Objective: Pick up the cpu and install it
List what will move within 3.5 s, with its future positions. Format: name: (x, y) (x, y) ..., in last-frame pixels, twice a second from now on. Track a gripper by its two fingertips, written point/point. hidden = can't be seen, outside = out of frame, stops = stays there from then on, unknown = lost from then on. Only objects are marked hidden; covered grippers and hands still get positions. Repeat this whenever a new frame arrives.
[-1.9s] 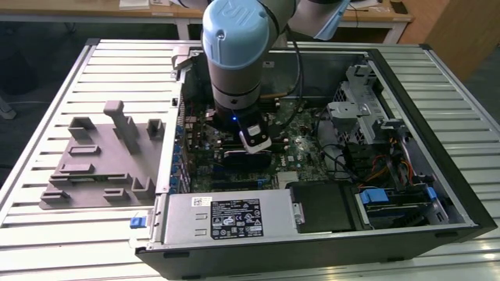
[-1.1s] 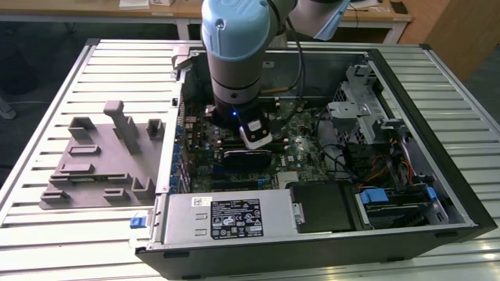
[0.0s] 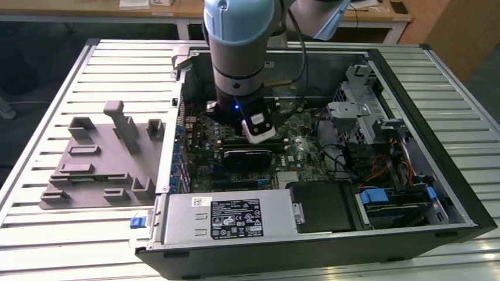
gripper: (240, 134)/(239, 134) (244, 133)/(243, 133) (247, 131)/(247, 131) (249, 129)/(249, 129) (252, 129)/(251, 129) (253, 127)/(253, 127) (255, 126)/(255, 126) (258, 125)/(257, 125)

